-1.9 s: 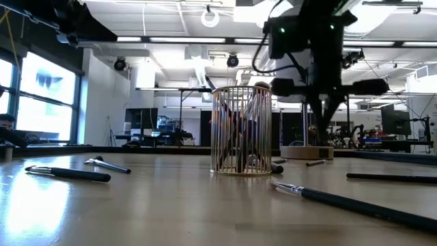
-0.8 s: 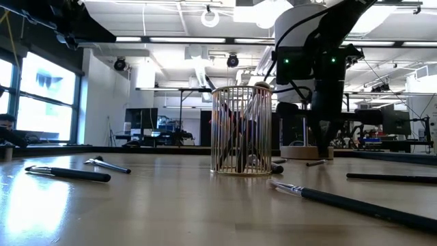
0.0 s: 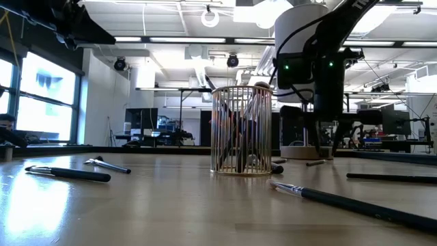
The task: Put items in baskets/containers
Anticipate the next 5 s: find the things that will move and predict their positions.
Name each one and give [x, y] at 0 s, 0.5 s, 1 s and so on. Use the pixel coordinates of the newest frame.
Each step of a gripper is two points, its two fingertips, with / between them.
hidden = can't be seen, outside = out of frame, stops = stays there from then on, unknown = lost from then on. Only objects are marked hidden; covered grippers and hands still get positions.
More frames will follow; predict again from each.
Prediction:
slim dark makeup brush: [316, 163] [316, 163] [323, 162] [335, 159] [329, 118] [286, 56] [239, 40] [239, 60] [254, 95] [250, 118] [239, 115]
robot's left gripper: [116, 41]/[116, 41] [116, 42]/[116, 42] [116, 43]/[116, 43] [116, 43]/[116, 43] [117, 44]/[117, 44] [129, 46]/[129, 46] [136, 59]/[136, 59] [140, 54]/[140, 54] stops
robot's right gripper: [322, 153]/[334, 154] [323, 163]/[331, 163] [330, 164]/[330, 164] [324, 162]/[324, 162] [305, 110]/[305, 110] [269, 21]/[269, 21] outside [225, 14]/[225, 14] [236, 34]/[236, 34] [236, 28]/[236, 36] [259, 34]/[260, 36]

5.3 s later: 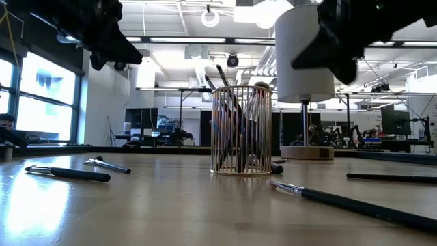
fluffy black makeup brush: [108, 165] [108, 165] [108, 165] [108, 165] [108, 165] [108, 165] [104, 166] [98, 167] [171, 89] [222, 27] [251, 12]
robot's left gripper: [141, 60]/[142, 57] [156, 58]/[159, 49] [141, 79]/[154, 74] [102, 111]/[120, 111] [95, 132]/[113, 131] [85, 161]/[104, 160] [85, 166]/[102, 166] [96, 163]/[100, 163] [171, 91]/[172, 90] [229, 10]/[230, 9] outside
robot's right gripper: [290, 66]/[290, 66] [350, 127]/[350, 127] [368, 137]/[368, 137] [370, 137]/[370, 137] [364, 134]/[364, 134] [361, 133]/[361, 133] stops

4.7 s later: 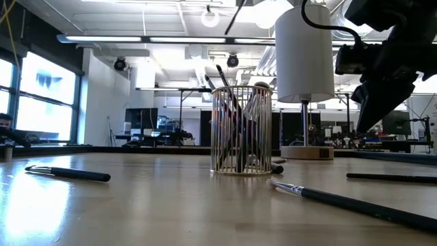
fluffy black makeup brush: [240, 8] [259, 14] [249, 42] [241, 60] [241, 61] [247, 61] [249, 102] [249, 119] stops
robot's left gripper: outside outside [249, 29]/[250, 28] [252, 32]/[256, 27] [253, 33]/[257, 28] [252, 39]/[256, 36] [254, 46]/[257, 43] [255, 22]/[267, 10] [238, 7]/outside outside outside
robot's right gripper: [358, 132]/[358, 132] [359, 132]/[359, 132] [363, 133]/[363, 133] [363, 133]/[362, 133] [361, 132]/[361, 132] [359, 131]/[359, 131] [356, 129]/[356, 130] [356, 129]/[356, 130] [355, 129]/[355, 129] [349, 125]/[349, 125] [344, 120]/[344, 120]

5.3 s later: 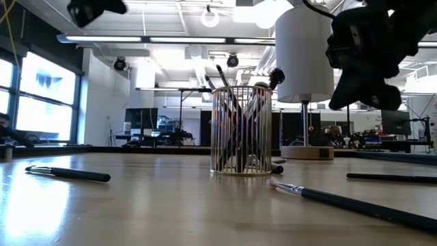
long black fine-tipped brush: [401, 178] [401, 178] [401, 178] [401, 178] [401, 178] [401, 178] [406, 171] [412, 162] [419, 149] [427, 133] [426, 164]
robot's left gripper: [127, 12]/[127, 12] [107, 58]/[107, 58] [109, 44]/[109, 44] [123, 41]/[123, 41] [124, 42]/[124, 42] [124, 42]/[124, 42] [124, 43]/[124, 43] [125, 43]/[124, 42] [149, 39]/[144, 23] [186, 23]/[183, 7] [227, 9]/outside
robot's right gripper: [330, 108]/[330, 108] [389, 107]/[389, 107] outside outside outside outside outside outside outside outside [420, 50]/[420, 50]

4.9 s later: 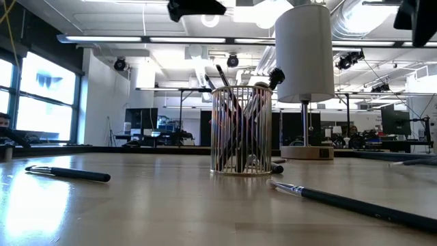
long black fine-tipped brush: [429, 163] [416, 170] [406, 173] [404, 173] [406, 173] [407, 173] [405, 173] [405, 172] [369, 127] [320, 72] [256, 23]
robot's left gripper: [224, 11]/outside [221, 10]/outside [202, 29]/[206, 14] [167, 22]/[167, 6] [157, 22]/[155, 2] stops
robot's right gripper: [420, 45]/[420, 45] [429, 111]/[432, 112] [339, 114]/[344, 116] [317, 110]/[317, 110] [358, 140]/[364, 137] [353, 162]/[364, 161] [361, 170]/[367, 169] [361, 172]/[361, 172] [343, 131]/[343, 131] [290, 26]/[290, 26] outside

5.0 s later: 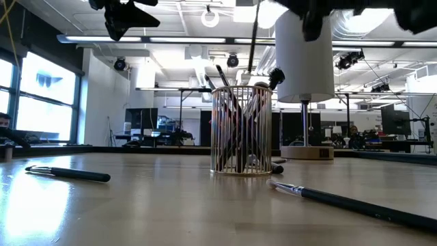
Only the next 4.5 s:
long black fine-tipped brush: [256, 23] [245, 95] [237, 122] stops
robot's left gripper: [159, 23]/[157, 4] [159, 23]/[156, 4] [159, 24]/[157, 4] [162, 39]/[164, 22] [162, 69]/[178, 56] [94, 107]/[125, 101] [87, 131]/[122, 124] [29, 143]/[74, 144] [17, 144]/[63, 145] [9, 172]/[58, 172]
robot's right gripper: outside [234, 48]/[234, 48] [225, 59]/[227, 63] [274, 41]/[276, 45] [347, 98]/[348, 99] [353, 113]/[353, 113] stops

